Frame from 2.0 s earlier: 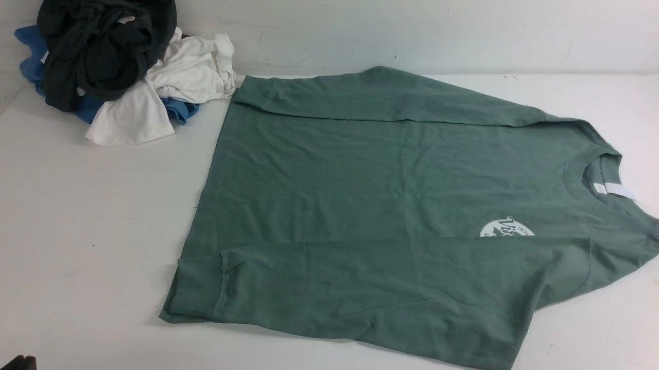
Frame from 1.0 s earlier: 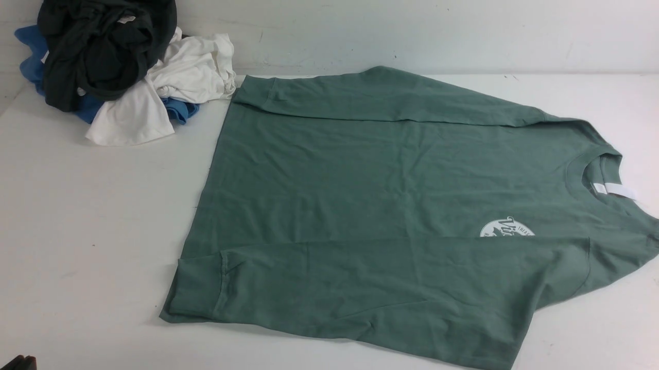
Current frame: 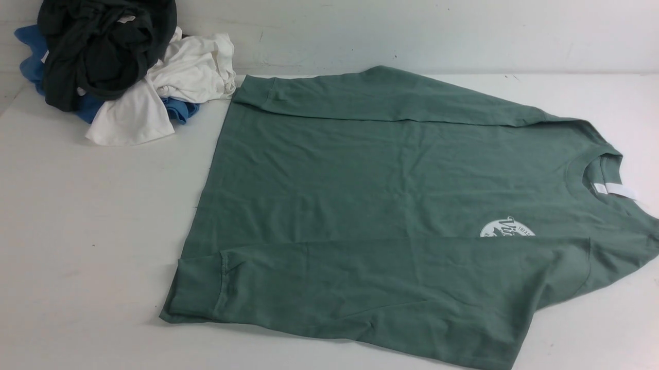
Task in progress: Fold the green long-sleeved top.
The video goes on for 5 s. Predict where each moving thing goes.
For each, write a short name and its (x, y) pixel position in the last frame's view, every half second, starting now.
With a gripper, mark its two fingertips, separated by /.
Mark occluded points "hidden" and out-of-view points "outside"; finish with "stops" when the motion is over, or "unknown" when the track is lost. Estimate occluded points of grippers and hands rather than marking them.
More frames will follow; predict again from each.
green long-sleeved top: (397, 212) (397, 212) (397, 212) (399, 213) (403, 220) (401, 232) (400, 232) (399, 231) (390, 223) stops
robot's left gripper: outside outside (88, 210)/(88, 210) (234, 260)/(234, 260) (247, 310)/(247, 310) (213, 311)/(218, 314) (177, 316)/(204, 327) (190, 297)/(191, 297) (198, 121)/(199, 122) (225, 150)/(239, 157) (228, 121)/(257, 124)
robot's right gripper: outside outside (614, 265)/(614, 265) (497, 274)/(497, 274) (548, 305)/(548, 305) (542, 236)/(542, 236) (530, 244)/(530, 244) (528, 242)/(529, 242) (540, 241)/(540, 241) (534, 242)/(535, 242) (509, 246)/(510, 246)

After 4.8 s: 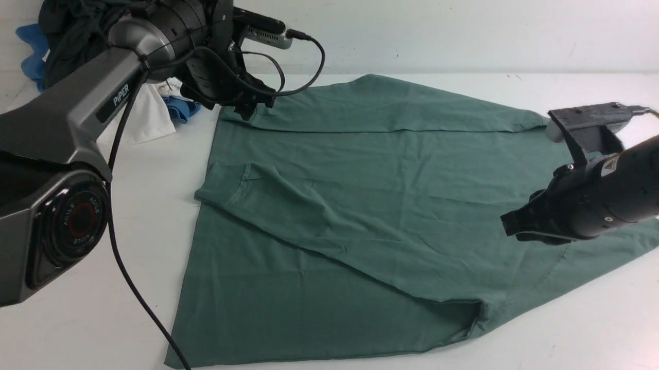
robot's left gripper: (218, 106)/(248, 115) (240, 110)/(266, 108) (236, 112)/(248, 112) (239, 82)/(240, 82) (221, 54)/(222, 54) (258, 156)/(259, 156) (240, 130)/(242, 130) (224, 201)/(231, 203) (216, 168)/(242, 177) (210, 310)/(229, 329) (193, 348)/outside
robot's right gripper: (521, 231)/(522, 231) (487, 262)/(487, 262) (482, 273)/(482, 272) (482, 276)/(482, 276) (484, 276)/(484, 276) (494, 271)/(494, 271) (493, 267)/(493, 267) (492, 264)/(492, 264) (490, 265)/(491, 265) (496, 277)/(497, 276) (474, 269)/(474, 268)

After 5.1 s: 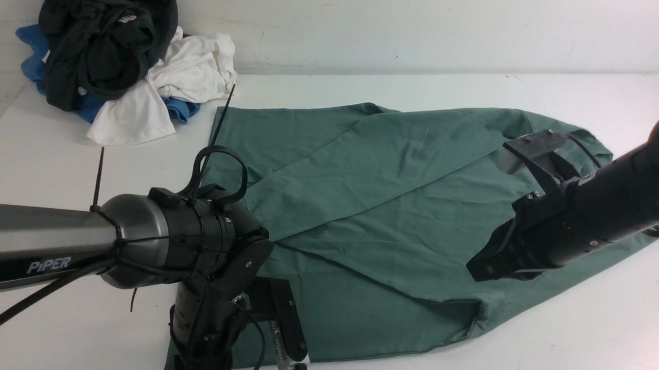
green long-sleeved top: (387, 232) (395, 215) (383, 230) (383, 230) (386, 223) (375, 222) (362, 232) (372, 220) (375, 196) (382, 189) (394, 167)
robot's left gripper: (193, 356)/outside (183, 306)/(183, 306) (178, 323)/(179, 324) (186, 333)/(199, 369) (186, 342)/(187, 344) (130, 274)/(131, 274) (130, 286)/(130, 287) (120, 275)/(121, 276) (136, 139)/(137, 139) (203, 133)/(204, 133) (198, 101)/(202, 102)
robot's right gripper: (474, 269)/(474, 269) (507, 263)/(508, 262) (531, 266)/(532, 265) (509, 257)/(509, 256) (509, 266)/(509, 265) (563, 270)/(575, 250) (571, 331)/(587, 291) (592, 293)/(592, 292) (606, 159)/(607, 159) (548, 161)/(549, 161) (544, 146)/(545, 146)

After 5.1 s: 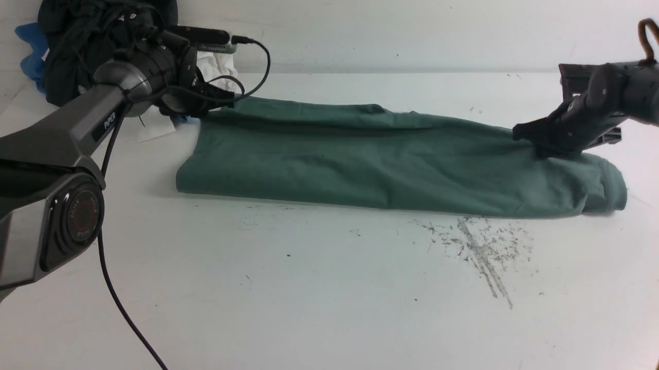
green long-sleeved top: (396, 161) (396, 161) (387, 170) (371, 183) (358, 193) (359, 184) (359, 176) stops
robot's left gripper: (190, 108)/(202, 109) (195, 87)/(224, 94) (233, 176)/(233, 176) (210, 230)/(210, 230) (334, 194)/(334, 194) (304, 147)/(304, 147) (246, 105)/(246, 105) (265, 130)/(265, 130) (250, 131)/(250, 131) (193, 116)/(193, 116) (201, 5)/(201, 5)
robot's right gripper: (541, 152)/(542, 152) (531, 99)/(556, 99) (493, 197)/(493, 197) (512, 214)/(512, 214) (474, 200)/(474, 200) (466, 211)/(466, 211) (467, 212)/(467, 212) (371, 124)/(371, 124) (394, 116)/(394, 116) (506, 65)/(506, 65) (566, 153)/(596, 155)

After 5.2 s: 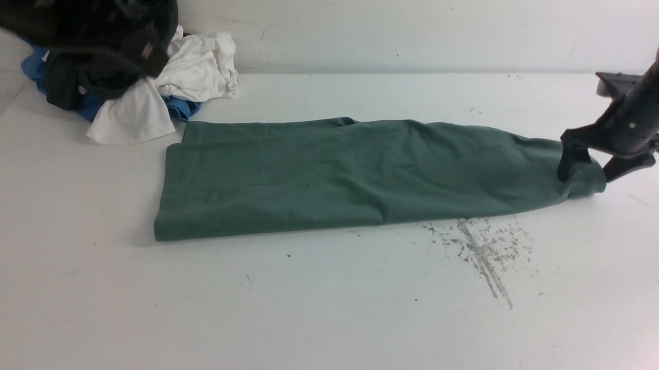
green long-sleeved top: (361, 175) (404, 173) (449, 172) (401, 176) (383, 176) (371, 178) (364, 180) stops
robot's left gripper: (153, 66)/(153, 66) (22, 222)/(22, 222) (17, 243)/(18, 243) (49, 246)/(49, 246) (55, 254)/(55, 254) (61, 264)/(61, 264) (59, 240)/(59, 240) (5, 253)/(5, 253) (13, 257)/(13, 257) stops
robot's right gripper: (560, 178)/(599, 179) (557, 186)/(565, 187) (636, 84)/(640, 84) (351, 164)/(354, 164) (311, 144)/(315, 144) (261, 144)/(286, 148) (289, 179)/(294, 178) (409, 131)/(410, 131) (528, 167)/(528, 167) (560, 231)/(560, 231) (580, 281)/(580, 281)

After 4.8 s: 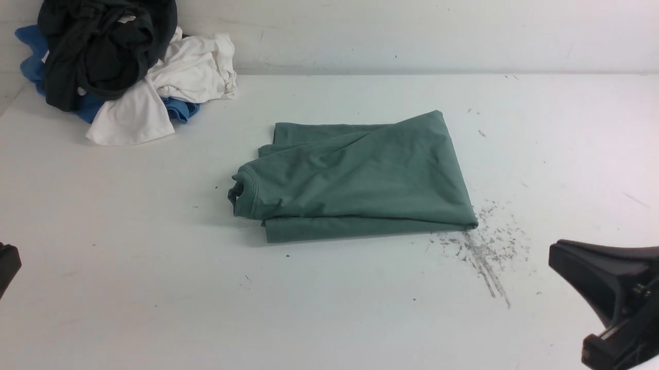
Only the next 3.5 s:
robot's left gripper: (13, 257)/(13, 257) (13, 256)/(13, 256) (13, 256)/(13, 256) (13, 256)/(13, 256) outside outside stops
robot's right gripper: (560, 250)/(560, 250) outside outside outside stops

